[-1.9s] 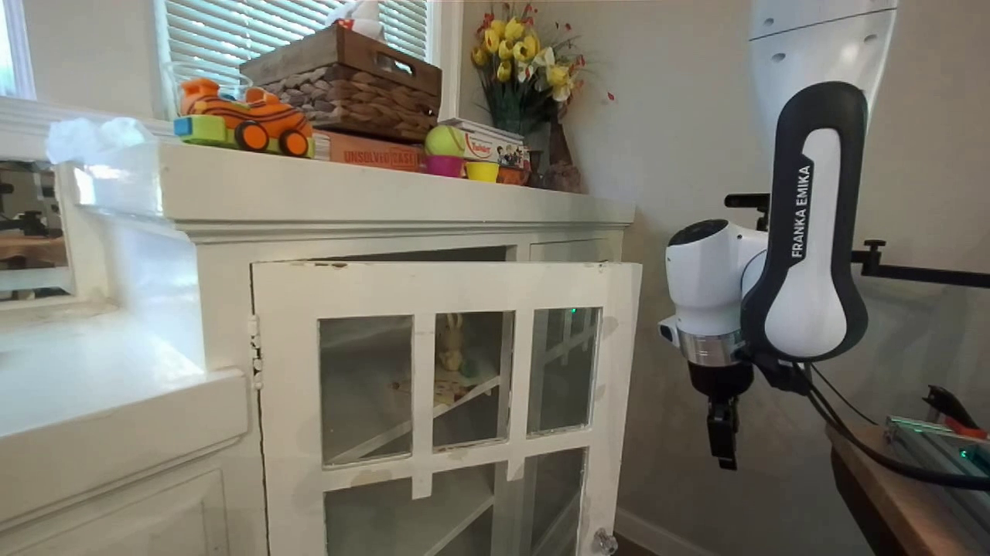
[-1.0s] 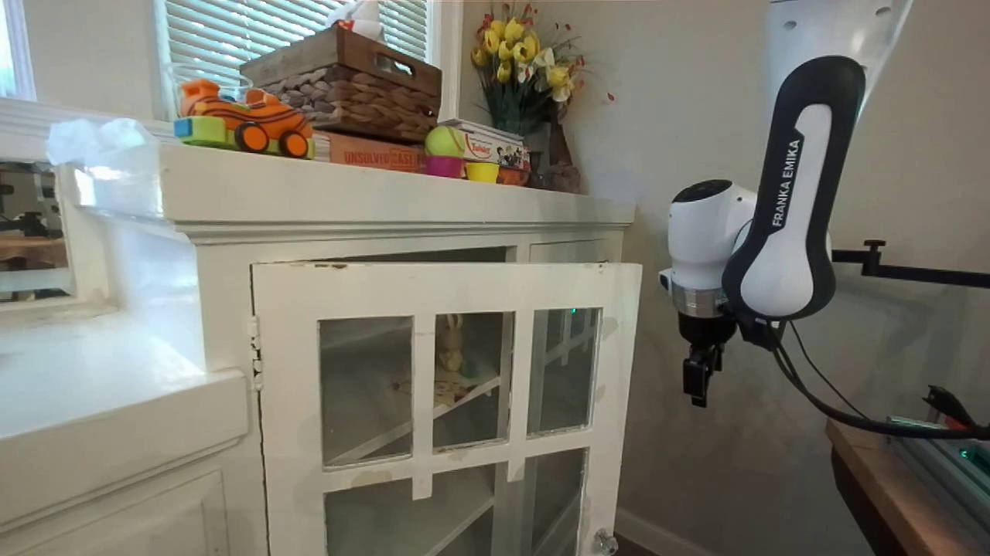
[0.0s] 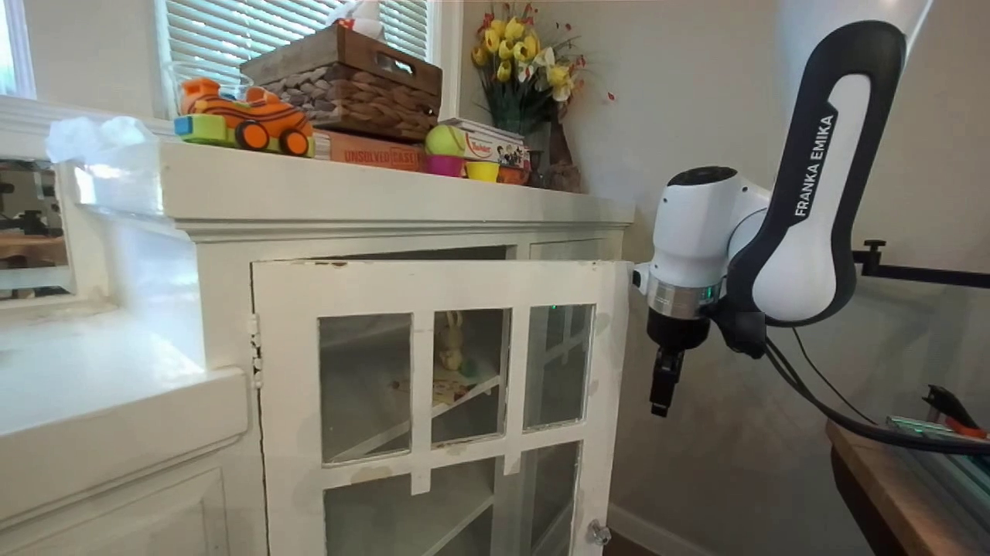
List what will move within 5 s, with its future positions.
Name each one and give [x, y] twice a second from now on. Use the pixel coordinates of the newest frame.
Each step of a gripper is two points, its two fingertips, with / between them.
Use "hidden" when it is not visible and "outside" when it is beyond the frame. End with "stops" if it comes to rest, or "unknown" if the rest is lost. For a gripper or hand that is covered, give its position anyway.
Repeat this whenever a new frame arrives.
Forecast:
gripper: [666, 376]/[658, 412] [653, 395]/[651, 436] [636, 442]/[650, 495] [612, 442]/[627, 497] [565, 383]/[575, 431] [527, 342]/[534, 387] [507, 304]/[508, 346] [501, 276]/[499, 313] [500, 238]/[491, 269] [515, 214]/[506, 230] [546, 203]/[545, 204]

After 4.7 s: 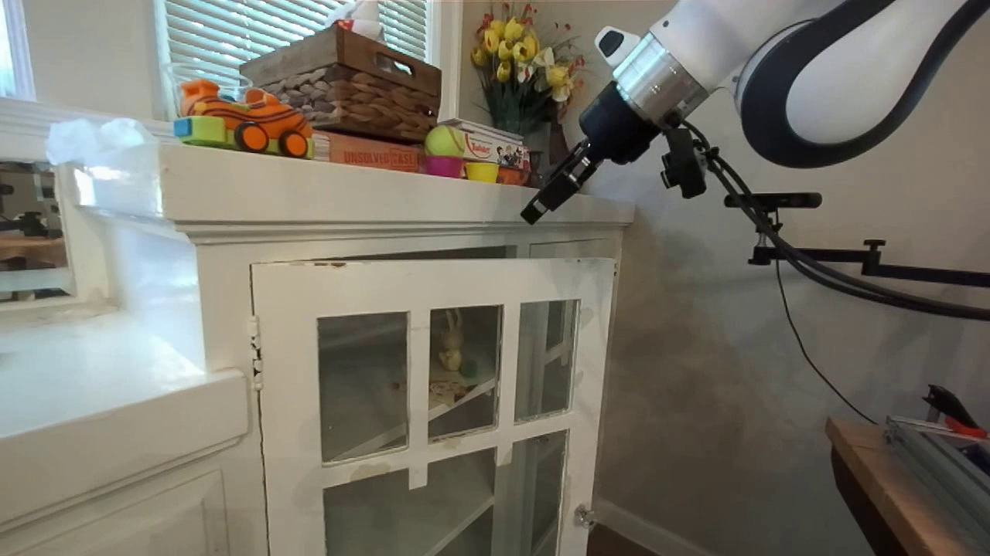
white glass-paned cabinet door: [430, 420] [430, 420] [430, 420] [431, 420] [432, 421] [434, 422] [438, 424] [448, 427] [461, 431] [479, 436] [503, 442]
gripper: [531, 209]/[525, 218] [556, 205]/[556, 205] [567, 236]/[567, 236] [571, 251]/[570, 251] [568, 263]/[568, 263] [560, 265]/[560, 265] [545, 272]/[545, 272] [531, 276]/[530, 276] [518, 280]/[518, 280] [506, 286]/[506, 287] [489, 295]/[490, 300]

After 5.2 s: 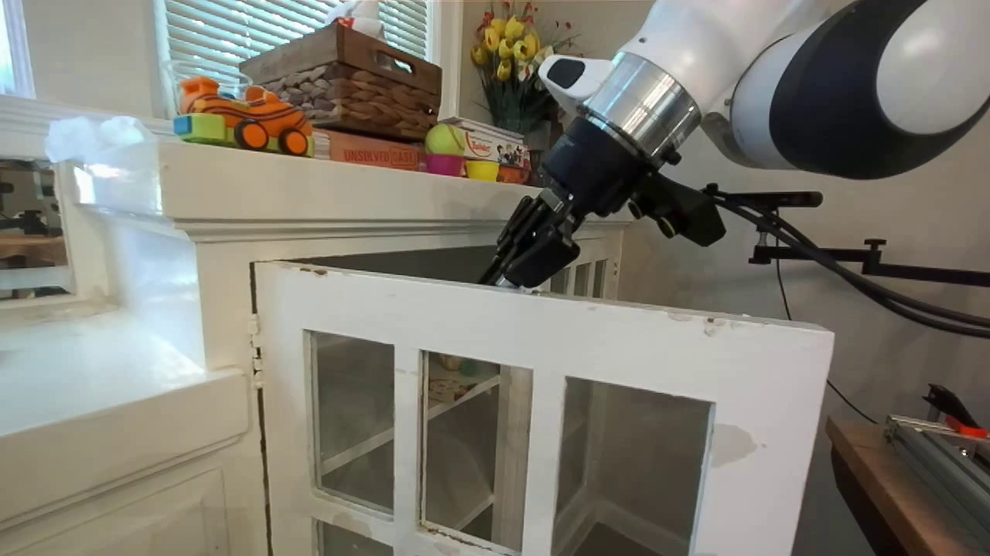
white glass-paned cabinet door: [515, 446] [521, 461] [449, 471] [396, 468] stops
gripper: [481, 293]/[484, 307] [512, 339]/[526, 372] [513, 339]/[526, 373] [513, 339]/[526, 373] [497, 296]/[506, 333] [473, 226]/[465, 253] [476, 181]/[461, 202] [500, 140]/[477, 148] [542, 133]/[517, 141] [575, 159]/[550, 169] [562, 140]/[536, 150]

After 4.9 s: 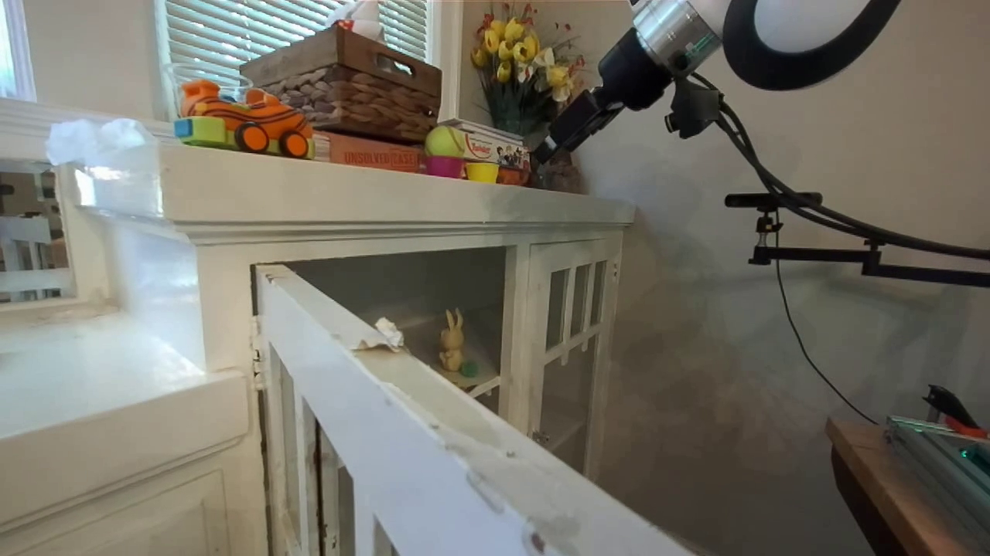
gripper: [565, 146]/[539, 156] [558, 126]/[528, 134] [551, 133]/[520, 136] [547, 140]/[516, 138] [551, 139]/[520, 135] [544, 143]/[511, 138] [530, 155]/[494, 148] [527, 156]/[491, 148] [515, 163]/[480, 155] [496, 171]/[466, 165] [486, 173]/[464, 168]

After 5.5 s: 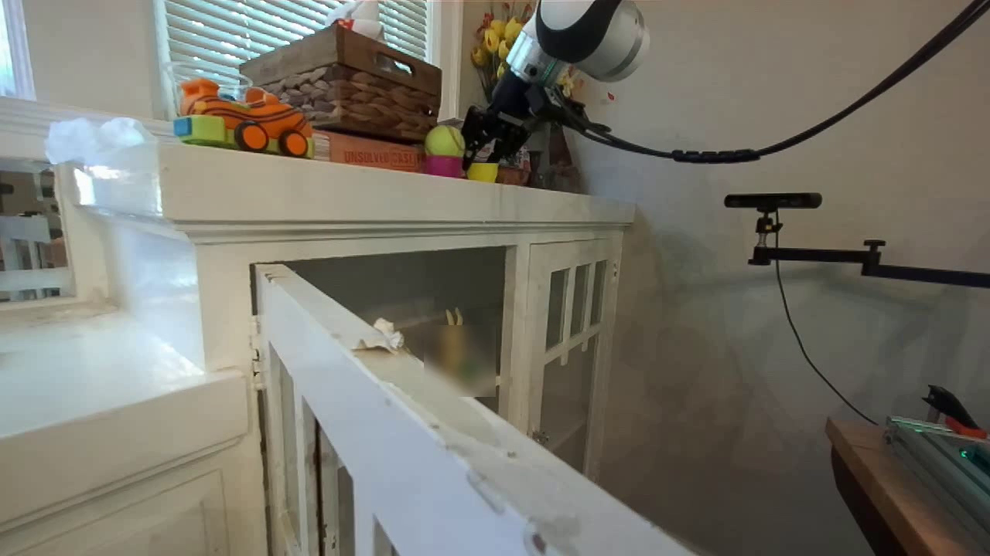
small yellow cup: [483, 171] [518, 170] [549, 182] [562, 223] [560, 280] [552, 323] [535, 349] [493, 362] [459, 365] [447, 368] [437, 369]
gripper: [485, 171]/[464, 168] [508, 167]/[490, 165] [546, 173]/[533, 174] [554, 216]/[544, 220] [548, 279]/[538, 288] [548, 320]/[537, 331] [529, 342]/[516, 354] [488, 355]/[472, 367] [457, 357]/[440, 368] [444, 365]/[426, 376] [436, 369]/[418, 381]

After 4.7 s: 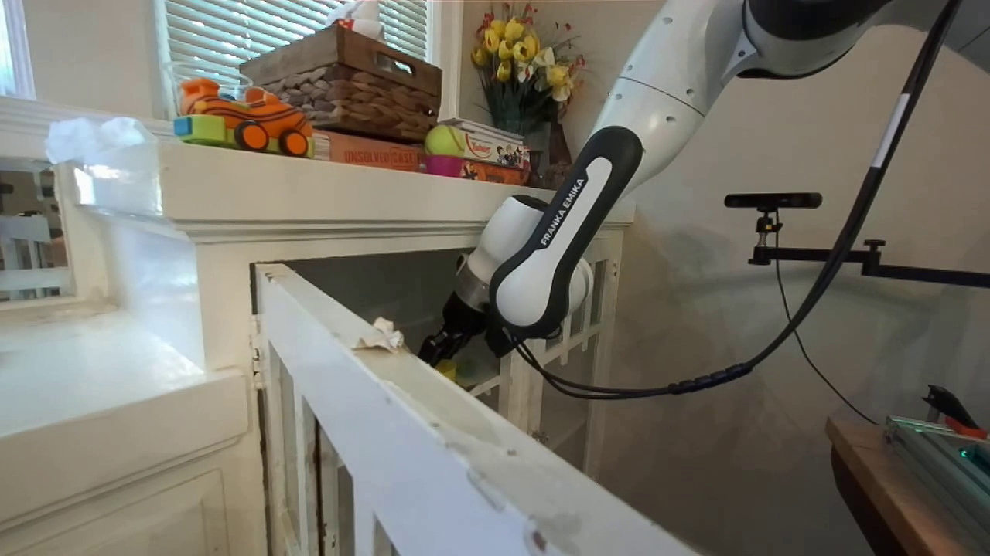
gripper: [440, 366]/[422, 377] [433, 372]/[415, 384] [430, 375]/[411, 387] [432, 364]/[402, 382] [432, 361]/[401, 380] [443, 363]/[411, 382] [465, 370]/[434, 391] [520, 379]/[492, 401] [583, 324]/[566, 345] [609, 283]/[607, 293] [627, 259]/[624, 264]

